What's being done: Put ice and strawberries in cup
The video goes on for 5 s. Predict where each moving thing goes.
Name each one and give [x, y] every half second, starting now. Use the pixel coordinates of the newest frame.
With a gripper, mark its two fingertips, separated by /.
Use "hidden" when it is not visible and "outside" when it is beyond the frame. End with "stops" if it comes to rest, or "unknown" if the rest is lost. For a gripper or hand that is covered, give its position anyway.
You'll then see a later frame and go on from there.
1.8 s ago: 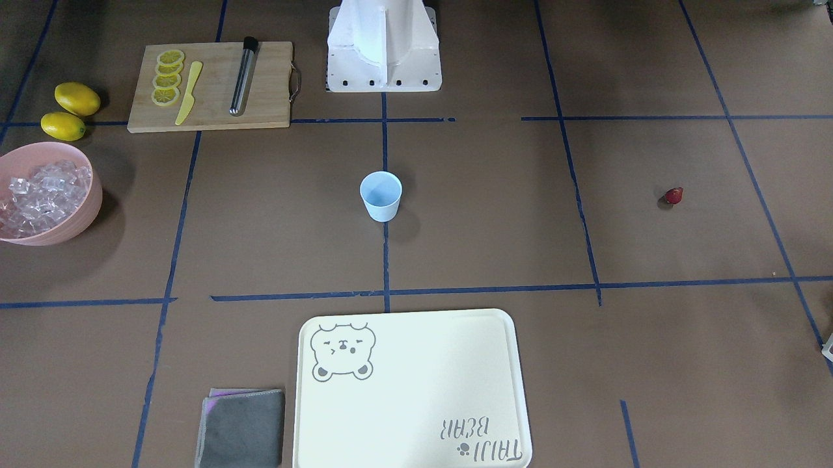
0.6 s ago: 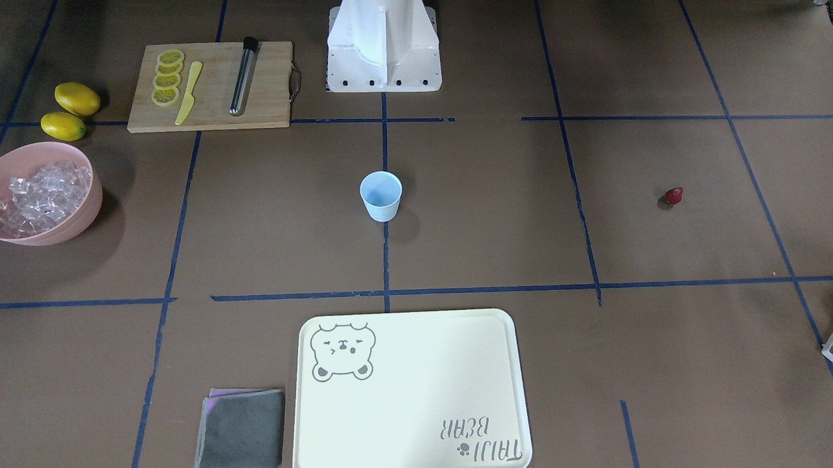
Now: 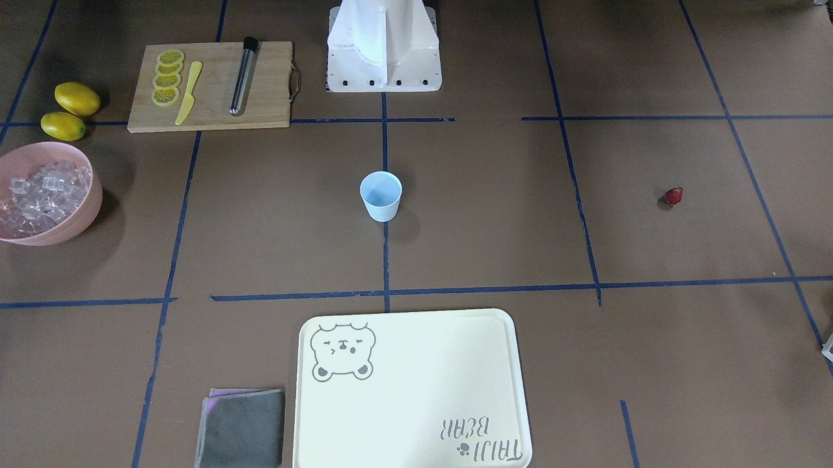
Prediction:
clear ice cube: [19, 186] [19, 186] [19, 186] [19, 186] [19, 186] [19, 186] [19, 186] [17, 185] [11, 182] [4, 179] [72, 179]
robot's right gripper: outside outside [13, 168]/outside [30, 169]/outside [34, 175]/outside [37, 183]/outside [38, 184]/[1, 191] [36, 185]/[5, 191] [29, 187]/[16, 190] [16, 178]/[2, 181] [68, 183]/[55, 186]

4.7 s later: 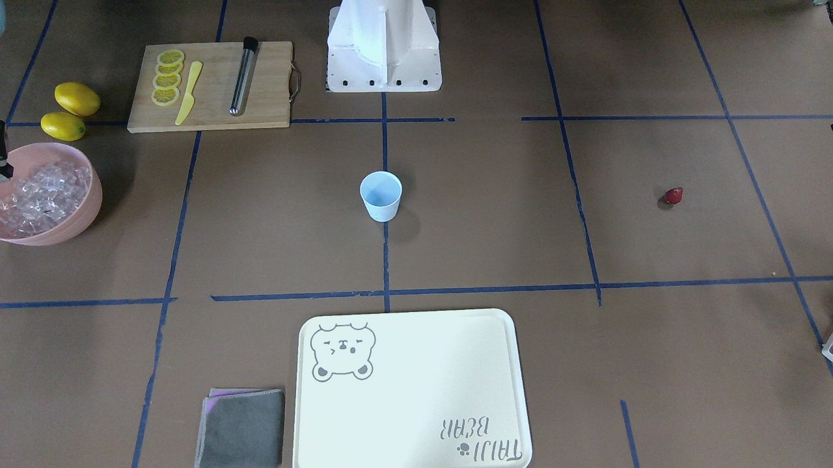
clear ice cube: [1, 178] [122, 179] [242, 180] [363, 181] [372, 182] [376, 184] [380, 191] hidden hidden hidden hidden
robot's right gripper: [16, 176]/[2, 179] [145, 183]/[132, 185] [314, 180]/[302, 181] [381, 182]/[370, 182] [386, 180]/[375, 180] [384, 189]/[372, 188] [393, 186]/[364, 186] [319, 194]/[289, 193] [157, 180]/[127, 180] [63, 177]/[30, 179] [56, 185]/[22, 185]

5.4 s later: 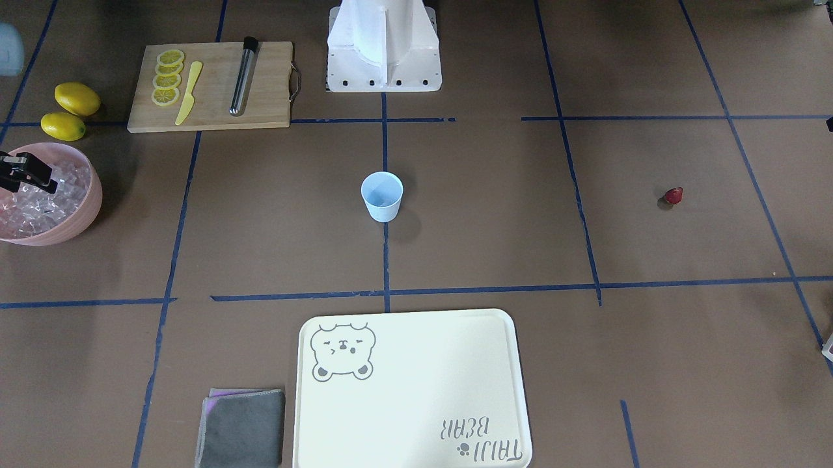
clear ice cube: [62, 186] [62, 186] [62, 186] [62, 186] [63, 185] [68, 177] [73, 169] [125, 164] [261, 166] [326, 175] [358, 188]
robot's right gripper: [56, 189]/[21, 189] [66, 188]/[31, 187] [75, 186]/[40, 186] [72, 188]/[41, 187] [69, 187]/[41, 186] [66, 187]/[46, 186] [67, 180]/[54, 181] [108, 165]/[96, 166] [265, 163]/[253, 162] [374, 178]/[362, 176] [390, 183]/[379, 181]

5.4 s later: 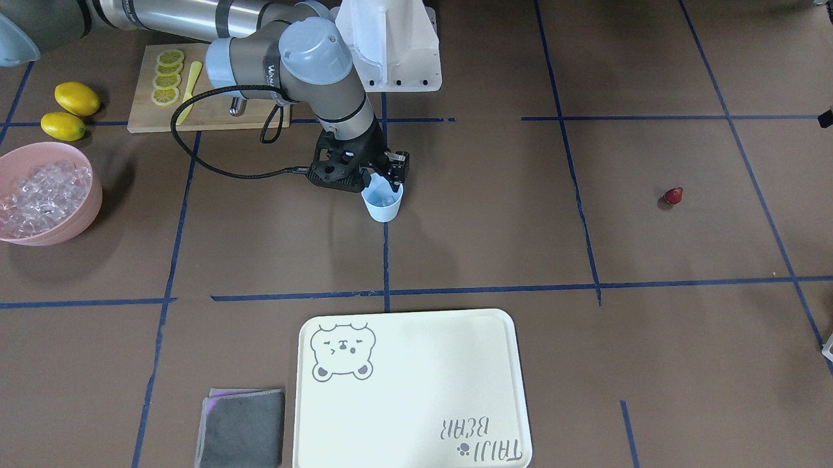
clear ice cube: [43, 204] [43, 204] [43, 204] [43, 204] [43, 204] [43, 204] [43, 204] [43, 204] [56, 193] [80, 181] [155, 175]
robot's right gripper: [395, 187]/[372, 183] [349, 206]/[320, 199] [205, 206]/[173, 197] [88, 184]/[45, 185] [47, 189]/outside [65, 200]/[22, 215] [68, 199]/[28, 213] [60, 200]/[32, 209] [56, 202]/[44, 206] [86, 180]/[72, 184] [239, 164]/[227, 167]

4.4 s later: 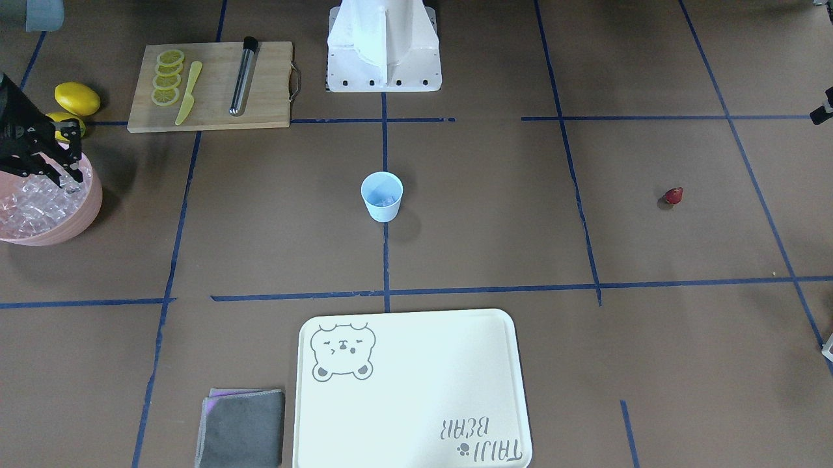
clear ice cube: [70, 182] [143, 176] [255, 173] [372, 169] [379, 176] [382, 184] [386, 193] stops
robot's left gripper: outside/[813, 119] outside/[812, 119] outside/[810, 120] outside/[809, 120] outside/[803, 121] [831, 129]/[787, 124] [800, 154]/[756, 150] [738, 183]/[697, 186] [695, 191]/[656, 194] stops
robot's right gripper: [77, 182]/[63, 186] [212, 167]/[200, 170] [357, 164]/[345, 165] [386, 168]/[376, 169] [387, 172]/[372, 173] [393, 173]/[363, 175] [367, 180]/[334, 181] [239, 190]/[190, 191] [196, 191]/[146, 194] stops

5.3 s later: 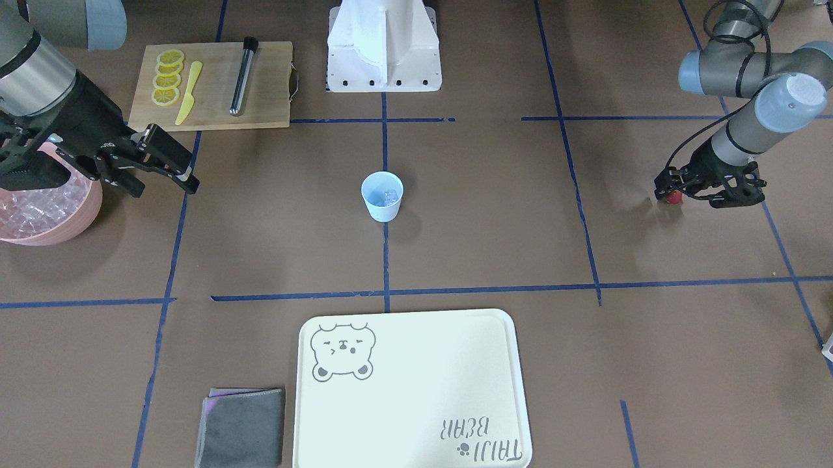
red strawberry: [673, 196] [674, 196] [610, 198] [522, 195] [418, 188] [390, 185] [386, 195] [384, 202] stops
robot's left gripper: [687, 194]/[657, 196] [676, 196]/[663, 197] [636, 199]/[623, 200] [504, 186]/[489, 187] [412, 187]/[397, 187] [397, 185]/[382, 185] [397, 183]/[378, 183] [435, 187]/[396, 188] [586, 190]/[542, 186] [818, 165]/[760, 157] outside
robot's right gripper: [195, 189]/[145, 193] [195, 189]/[144, 192] [188, 188]/[137, 192] [176, 190]/[125, 193] [172, 191]/[121, 194] [171, 191]/[120, 194] [170, 191]/[120, 194] [149, 195]/[98, 197] [38, 208]/outside outside outside

